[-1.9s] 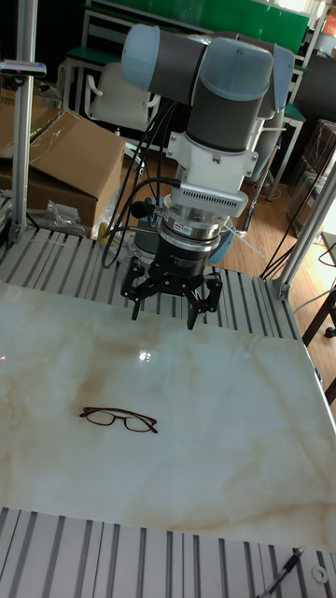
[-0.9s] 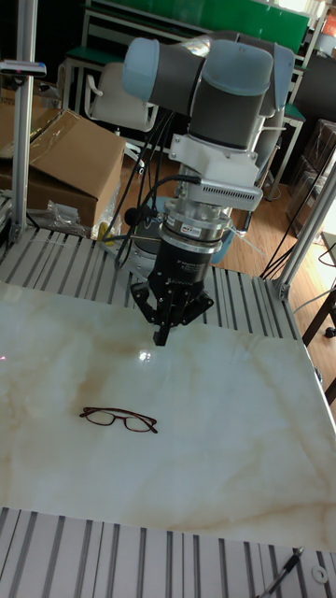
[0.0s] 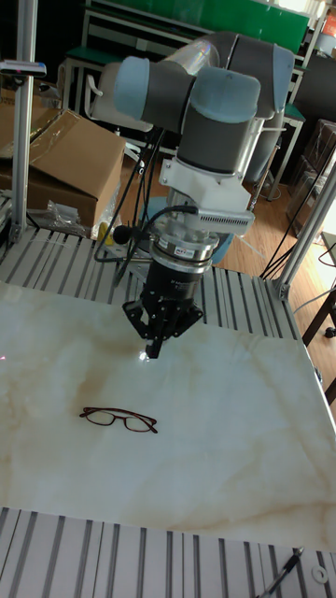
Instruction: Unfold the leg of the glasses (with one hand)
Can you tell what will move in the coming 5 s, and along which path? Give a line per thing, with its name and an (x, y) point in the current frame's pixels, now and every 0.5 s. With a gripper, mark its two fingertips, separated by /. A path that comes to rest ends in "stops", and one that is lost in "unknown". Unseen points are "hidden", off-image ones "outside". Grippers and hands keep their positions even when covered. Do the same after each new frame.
robot gripper: (151, 357)/(155, 357) (132, 368)/(151, 363) (123, 380)/(141, 373) (115, 393)/(131, 384) (110, 404)/(122, 393) (114, 406)/(125, 397) (118, 409)/(128, 400) (116, 411)/(127, 402) (112, 413)/(124, 401) (113, 413)/(124, 401) (114, 415)/(124, 403)

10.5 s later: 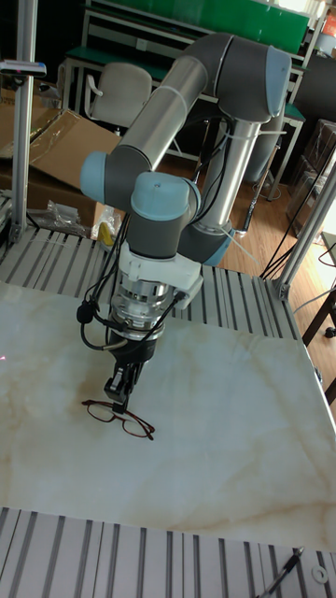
red-brown framed glasses: (120, 419) (119, 419) (118, 418) (117, 419) (117, 419) (117, 419) (117, 416) (117, 409) (118, 403) (123, 390) (127, 379)
robot gripper: (118, 413)/(121, 409) (117, 412)/(120, 409) (116, 412)/(119, 409) (116, 412)/(120, 408) (115, 412)/(120, 408) (115, 412)/(119, 409) (115, 408)/(118, 405) (115, 398)/(118, 394) (115, 388)/(118, 385) (119, 372)/(122, 369) (122, 357)/(125, 354)

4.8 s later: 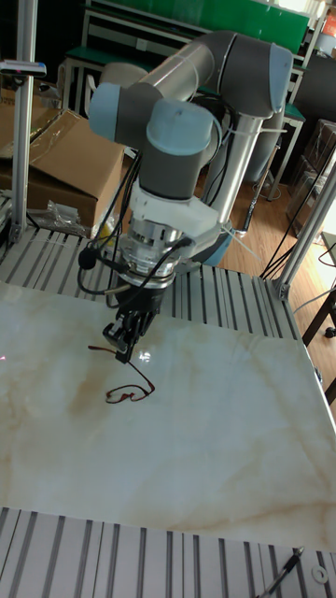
red-brown framed glasses: (125, 383) (129, 374) (132, 365) (124, 362) (116, 360) (108, 357) (99, 359) (91, 362) (89, 368) (88, 373) (88, 375)
robot gripper: (121, 362)/(124, 359) (123, 349)/(127, 347) (125, 336)/(129, 334) (117, 333)/(121, 331) (110, 330)/(113, 328) (102, 327)/(106, 325) (92, 330)/(96, 327) (84, 333)/(88, 330) (83, 339)/(86, 336) (82, 343)/(85, 340) (83, 346)/(86, 342)

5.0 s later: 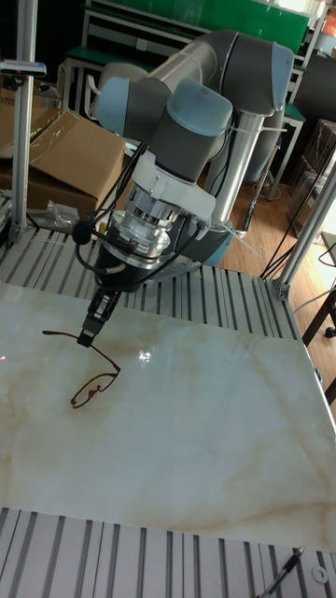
red-brown framed glasses: (88, 375) (90, 377) (92, 378) (105, 398) (118, 417) stops
robot gripper: (83, 346)/(86, 342) (85, 347)/(87, 344) (86, 349)/(88, 345) (86, 352)/(90, 343) (85, 354)/(92, 342) (88, 357)/(95, 346) (91, 360)/(98, 351) (94, 364)/(102, 356) (99, 370)/(107, 364) (105, 376)/(112, 372) (107, 385)/(113, 381)

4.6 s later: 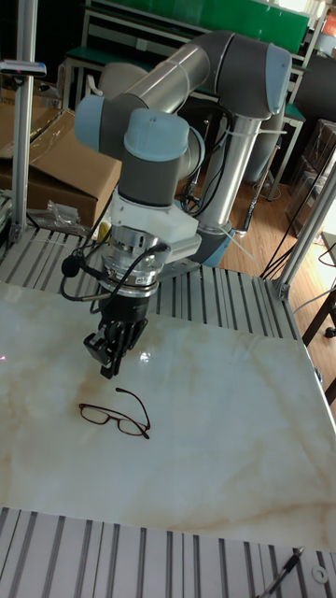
robot gripper: (106, 377)/(113, 374) (107, 386)/(113, 383) (107, 396)/(112, 393) (108, 405)/(112, 403) (109, 407)/(114, 405) (111, 409)/(116, 407) (115, 409)/(121, 407) (121, 410)/(126, 408) (126, 410)/(131, 408) (116, 410)/(127, 406) (109, 410)/(123, 404)

